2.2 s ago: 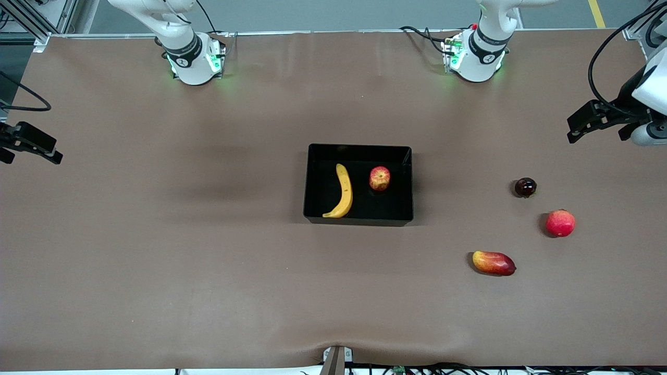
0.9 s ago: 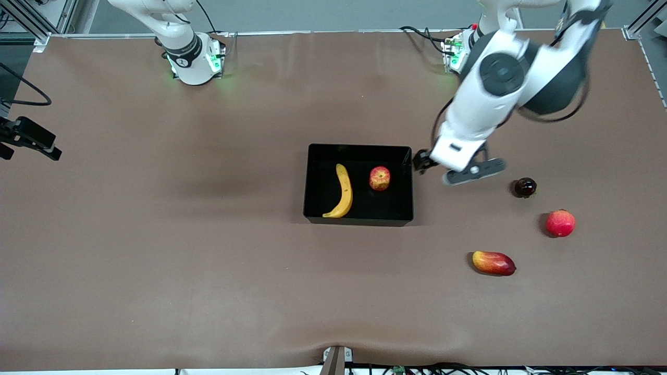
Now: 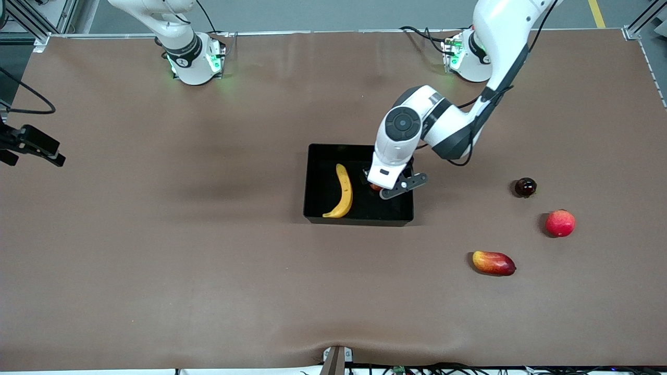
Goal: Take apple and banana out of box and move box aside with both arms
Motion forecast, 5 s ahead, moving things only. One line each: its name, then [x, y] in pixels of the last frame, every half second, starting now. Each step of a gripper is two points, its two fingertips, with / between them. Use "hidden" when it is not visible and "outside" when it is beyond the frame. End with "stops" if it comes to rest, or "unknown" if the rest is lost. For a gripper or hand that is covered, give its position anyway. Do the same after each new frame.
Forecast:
red-yellow apple: [379, 178] hidden hidden hidden [449, 204] [523, 225] [530, 232] stops
robot's left gripper: [370, 181]/[396, 170] [367, 180]/[392, 170] [369, 180]/[387, 173] [377, 186]/[396, 177] [447, 209]/[470, 198] [516, 225]/[539, 218] [521, 234]/[541, 228] [516, 235]/[538, 229] [511, 238]/[541, 230] [428, 207]/[461, 206] [350, 198]/[381, 200]

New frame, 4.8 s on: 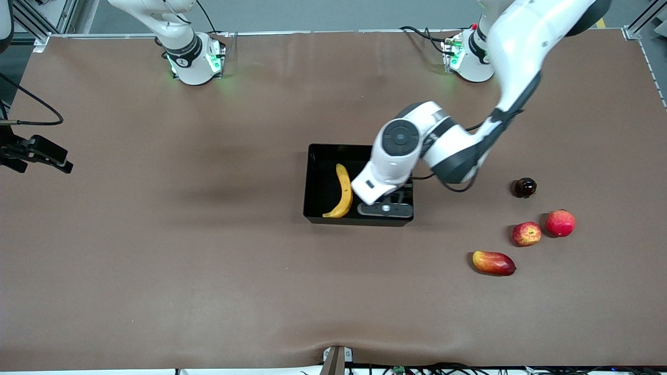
yellow banana: [342, 193] [342, 193] [342, 193] [342, 193] [338, 193] [335, 193] [340, 200] [400, 218] [482, 230] [498, 217] [495, 207]
robot's left gripper: [365, 195]/[396, 197] [329, 199]/[357, 200] [325, 198]/[352, 199] [324, 195]/[351, 197] [325, 195]/[349, 196] [330, 197]/[340, 198] [338, 204]/[349, 204] [398, 223]/[410, 222] [483, 237]/[495, 234] [504, 220]/[516, 217] [489, 209]/[500, 207]
robot's right gripper: [27, 169]/[69, 169] [27, 169]/[69, 169] [27, 169]/[69, 169] [28, 170]/[70, 170] [32, 172]/[73, 172] [37, 175]/[77, 175] [48, 177]/[87, 177] [106, 173]/[145, 171] [175, 177]/[209, 171] [249, 200]/[278, 196] [298, 189]/[322, 188]

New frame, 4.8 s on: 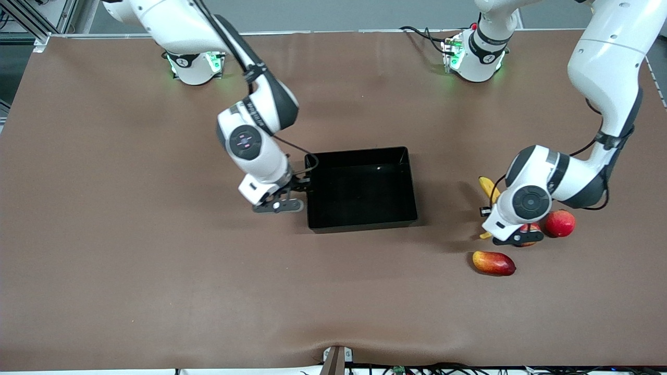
black rectangular box: [362, 190] [362, 190] [334, 200] [282, 210] [190, 210] [146, 209] stops
robot's left gripper: [494, 211]/[505, 210] [490, 209]/[501, 207] [492, 215]/[511, 212] [489, 228]/[522, 221] [530, 224]/[569, 212] [531, 216]/[573, 204] [561, 193]/[605, 185] [565, 149]/[611, 147] [566, 139]/[611, 136] stops
robot's right gripper: [280, 194]/[309, 192] [304, 193]/[316, 192] [295, 201]/[296, 201] [232, 203]/[234, 204] [137, 210]/[138, 210] [88, 209]/[90, 209] [88, 210]/[100, 210] [42, 242]/[74, 238] [70, 244]/[105, 238] [72, 183]/[111, 183] [23, 112]/[70, 115]

